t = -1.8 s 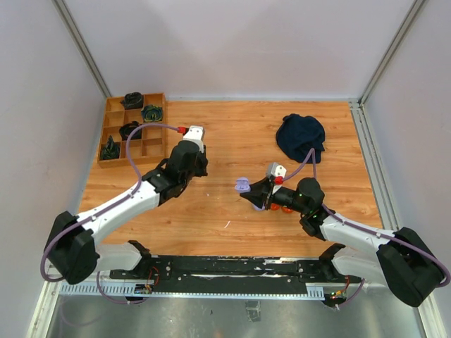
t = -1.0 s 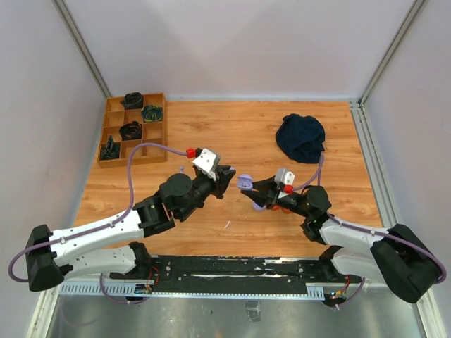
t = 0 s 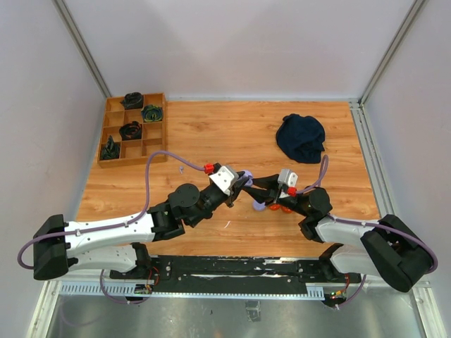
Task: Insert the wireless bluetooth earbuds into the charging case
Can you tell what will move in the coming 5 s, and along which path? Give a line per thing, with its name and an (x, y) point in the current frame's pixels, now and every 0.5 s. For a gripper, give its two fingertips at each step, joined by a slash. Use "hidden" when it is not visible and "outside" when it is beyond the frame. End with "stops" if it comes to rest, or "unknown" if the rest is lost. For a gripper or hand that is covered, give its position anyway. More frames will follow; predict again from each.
lavender earbud: (182, 169) (182, 169) (182, 169) (182, 169) (182, 169) (182, 169) hidden hidden hidden (183, 173) (188, 182)
robot's left gripper: (246, 173)/(249, 177) (248, 174)/(252, 178) (249, 175)/(253, 179) (246, 175)/(253, 183) (236, 170)/(252, 185) (206, 162)/(225, 169) (184, 165)/(202, 166) (174, 167)/(188, 165) (176, 168)/(184, 166) (182, 166)/(187, 166) (190, 177)/(194, 177)

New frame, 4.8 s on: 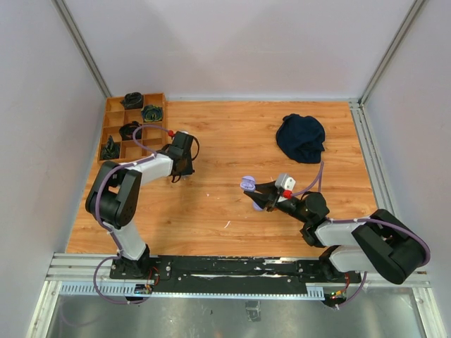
lavender earbud: (185, 177) (191, 187) (190, 194) (190, 195) (190, 195) (190, 195) (192, 194) hidden hidden hidden (248, 181)
robot's left gripper: (186, 172)/(189, 172) (193, 183)/(196, 183) (190, 190)/(195, 190) (187, 191)/(195, 192) (188, 192)/(195, 193) (191, 192)/(195, 193) (193, 188)/(197, 189) (206, 175)/(210, 176) (222, 172)/(226, 173) (237, 173)/(240, 175) (245, 177)/(248, 179)

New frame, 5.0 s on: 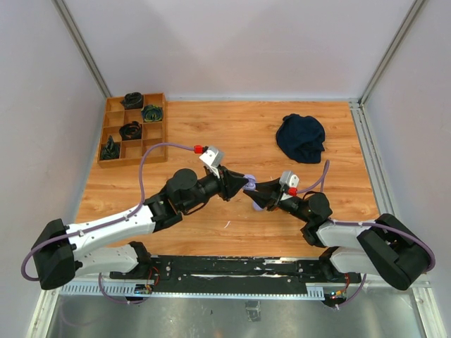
robot's left gripper: (245, 176)/(248, 179) (247, 178)/(250, 180) (246, 179)/(249, 182) (245, 182)/(249, 185) (242, 182)/(248, 187) (234, 183)/(242, 187) (231, 179)/(242, 187) (233, 171)/(246, 182) (241, 182)/(249, 191) (242, 181)/(247, 190) (224, 170)/(236, 179)

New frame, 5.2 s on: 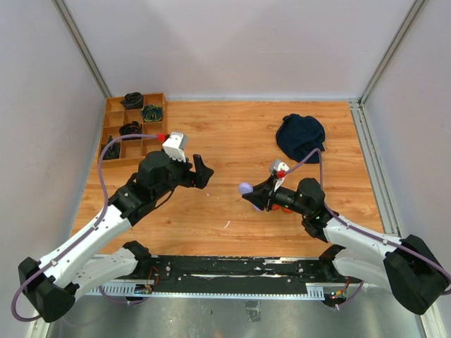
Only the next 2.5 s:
lavender charging case: (245, 189) (246, 194) (245, 202) stops
robot's left gripper: (192, 165)/(213, 170) (156, 161)/(183, 163) (146, 163)/(174, 162) (144, 163)/(171, 162) (141, 164)/(167, 162) (136, 177)/(159, 174)
robot's right gripper: (243, 194)/(246, 190) (244, 200)/(247, 198) (244, 208)/(247, 207) (244, 208)/(251, 206) (247, 202)/(263, 197) (278, 194)/(302, 187)

